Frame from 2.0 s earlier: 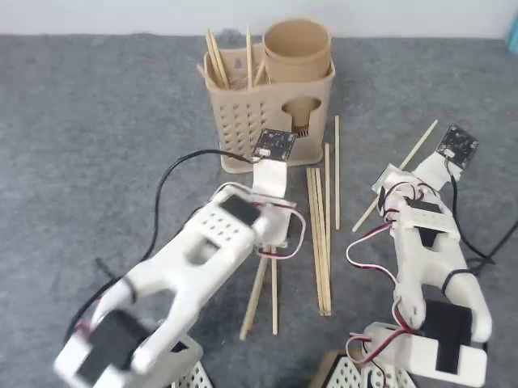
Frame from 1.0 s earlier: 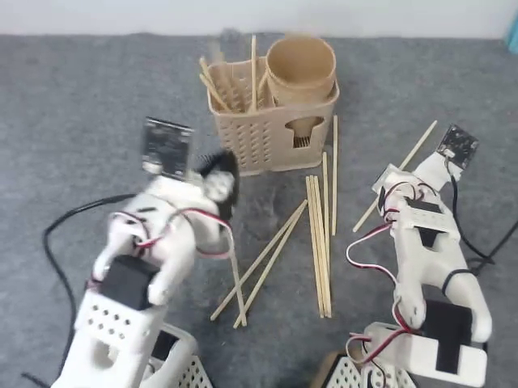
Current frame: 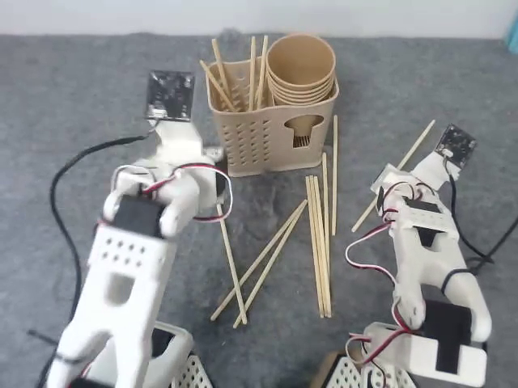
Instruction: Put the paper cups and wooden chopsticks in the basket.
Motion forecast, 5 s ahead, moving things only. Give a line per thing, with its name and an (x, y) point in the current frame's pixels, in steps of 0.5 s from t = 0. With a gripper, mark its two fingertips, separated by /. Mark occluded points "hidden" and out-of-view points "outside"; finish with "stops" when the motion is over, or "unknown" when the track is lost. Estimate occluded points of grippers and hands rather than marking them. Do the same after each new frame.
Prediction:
stack of brown paper cups: (301, 82) (301, 82) (302, 82) (311, 78) stops
wooden chopstick: (230, 257) (230, 257) (220, 265) (206, 262) (175, 241) (141, 183) (136, 121) (170, 113) (204, 105) (231, 99) (232, 99)
wooden chopstick: (393, 176) (391, 175) (391, 175) (391, 175) (391, 175) (391, 175) (391, 175) (391, 175) (391, 175) (392, 172) (400, 156)
left gripper: (193, 160)/(225, 160) (210, 207)/(247, 212) (213, 220)/(222, 221) (201, 224)/(209, 225) (167, 210)/(175, 210) (122, 148)/(130, 145) (120, 93)/(132, 84) (142, 60)/(165, 54) (165, 27)/(199, 24) (179, 16)/(222, 15) (160, 97)/(202, 93)
right gripper: (385, 181)/(392, 186) (383, 181)/(389, 186) (383, 181)/(389, 186) (383, 181)/(389, 186) (383, 181)/(389, 186) (383, 181)/(389, 186) (383, 181)/(389, 186) (383, 181)/(389, 186) (383, 181)/(389, 186) (384, 178)/(391, 182) (391, 161)/(399, 165)

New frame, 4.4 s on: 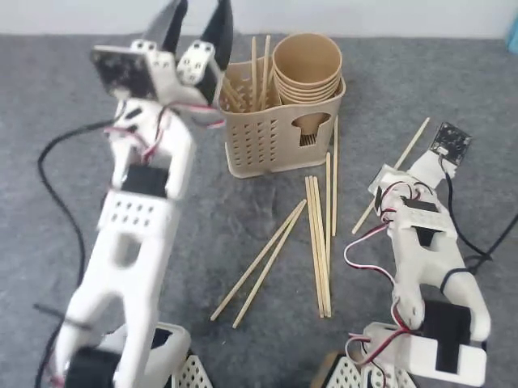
wooden chopstick: (391, 175) (399, 159) (406, 143) (411, 133) hidden (248, 53) (239, 104) (237, 115) stops
left gripper: (183, 0)/(226, 0) (164, 81)/(206, 77) (145, 161)/(186, 155) (134, 210)/(174, 202) stops
right gripper: (383, 181)/(389, 186) (390, 164)/(397, 169) (397, 148)/(406, 151) (370, 110)/(379, 113) (291, 41)/(300, 42) (232, 0)/(242, 0) (238, 8)/(253, 1) (313, 60)/(330, 56) (334, 135)/(354, 134) (331, 167)/(349, 167) (328, 175)/(342, 175)

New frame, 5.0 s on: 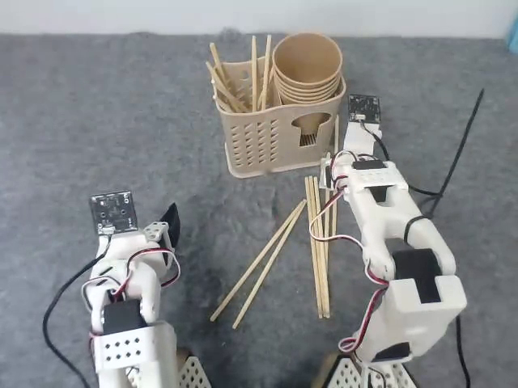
beige plastic basket: (278, 116) (268, 116) stops
stack of brown paper cups: (308, 80) (295, 81) stops
wooden chopstick: (233, 103) (224, 103) stops
wooden chopstick: (237, 115) (224, 115) stops
wooden chopstick: (334, 175) (328, 179) (339, 199) (358, 223) (357, 230) (355, 234) stops
wooden chopstick: (271, 264) (271, 264) (271, 264) (271, 264) (271, 264) (271, 264) (271, 264) (269, 262) (261, 257) (260, 268) (257, 278)
wooden chopstick: (328, 217) (322, 227) (320, 231) (320, 231) (320, 231) (320, 231) (320, 231) (320, 231) (321, 231) (327, 231) (325, 231)
wooden chopstick: (313, 247) (311, 247) (311, 247) (311, 247) (311, 247) (311, 247) (311, 247) (311, 247) (315, 248) (333, 251) (330, 251)
wooden chopstick: (318, 247) (316, 247) (315, 247) (315, 247) (315, 247) (315, 247) (315, 247) (315, 247) (319, 248) (334, 249) (334, 249)
wooden chopstick: (321, 247) (318, 248) (317, 249) (317, 249) (317, 249) (317, 249) (317, 249) (317, 249) (322, 249) (340, 251) (339, 251)
left gripper: (132, 210)/(175, 202) (132, 210)/(175, 202) (133, 211)/(176, 204) (141, 215)/(183, 212) (156, 229)/(196, 234) (177, 250)/(214, 263) (226, 264)/(262, 286) (234, 254)/(262, 274) (252, 253)/(263, 262) (240, 247)/(258, 264) (199, 210)/(225, 224)
right gripper: (328, 175)/(342, 175) (323, 179)/(333, 178) (335, 197)/(342, 197) (354, 226)/(362, 226) (353, 242)/(360, 242) stops

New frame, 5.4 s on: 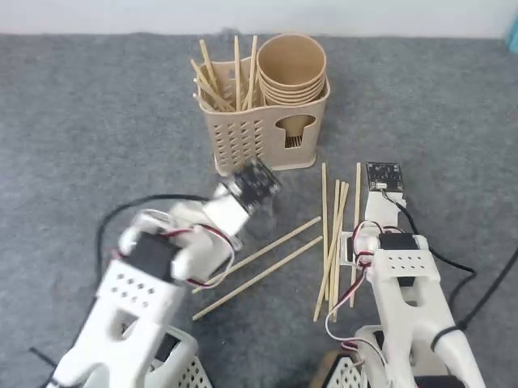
wooden chopstick: (355, 234) (359, 234) (359, 234) (359, 234) (359, 234) (360, 234) (362, 234) (363, 234) (363, 238) (372, 176) (341, 129)
wooden chopstick: (257, 255) (257, 255) (267, 263) (266, 236) (206, 159) (185, 110) (213, 91) (220, 91) stops
wooden chopstick: (325, 231) (325, 231) (333, 234) (344, 234) (350, 234) stops
left gripper: (211, 229)/(236, 246) (229, 255)/(247, 274) (252, 263)/(261, 273) (250, 241)/(255, 248) (195, 157)/(204, 159) (171, 89)/(191, 87) (182, 50)/(219, 48) (127, 70)/(158, 65) (109, 168)/(125, 166) (141, 206)/(160, 204) (149, 210)/(169, 207)
right gripper: (351, 245)/(359, 245) (355, 244)/(362, 245) (355, 244)/(362, 245) (355, 244)/(362, 245) (355, 244)/(362, 245) (356, 244)/(363, 245) (358, 244)/(365, 245) (359, 244)/(366, 244) (359, 246)/(366, 247) (364, 194)/(374, 194) (333, 141)/(343, 141)

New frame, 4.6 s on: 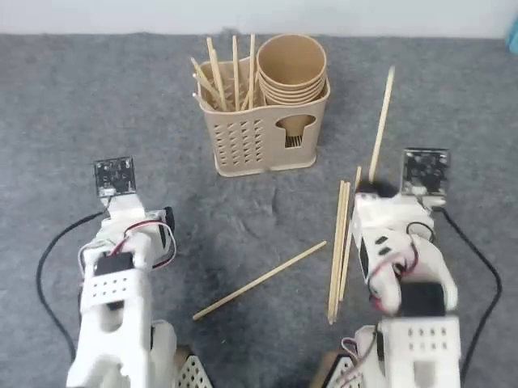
wooden chopstick: (375, 160) (332, 122) (289, 83) (247, 44) (255, 85) stops
wooden chopstick: (220, 92) (220, 92) (220, 92) (220, 92) (227, 93) (242, 92) (247, 92) stops
wooden chopstick: (350, 234) (350, 234) (350, 234) (350, 234) (350, 234) (350, 234) (350, 234) (350, 234) (350, 234) (352, 236) (353, 249)
wooden chopstick: (342, 251) (342, 251) (342, 251) (342, 251) (342, 251) (342, 251) (342, 251) (342, 251) (342, 251) (347, 252) (348, 267)
right gripper: (366, 180)/(376, 180) (325, 131)/(335, 131) (283, 82)/(293, 82) (242, 33)/(251, 33) (257, 47)/(278, 43) (322, 82)/(346, 80) (348, 181)/(370, 180) (346, 190)/(366, 190) (344, 200)/(362, 200) (348, 208)/(358, 209) (352, 221)/(361, 222)

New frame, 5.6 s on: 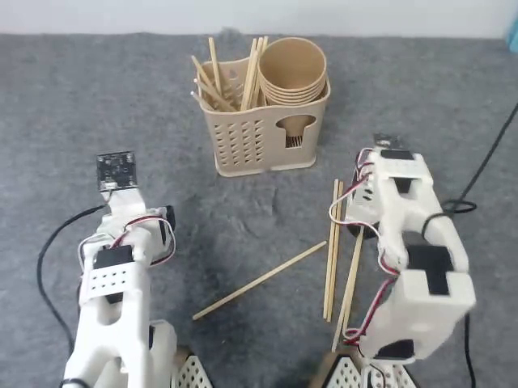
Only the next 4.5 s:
wooden chopstick: (260, 280) (260, 280) (260, 280) (255, 268) (249, 259) (215, 202) (176, 113) (193, 62) (211, 61) (227, 87)
left gripper: (151, 209)/(171, 207) (193, 242)/(210, 251) (248, 265)/(261, 279) (255, 260)/(262, 268) (255, 251)/(260, 257) (218, 191)/(227, 193) (169, 97)/(183, 94) (177, 34)/(190, 33) (184, 20)/(211, 21) (189, 34)/(236, 37)

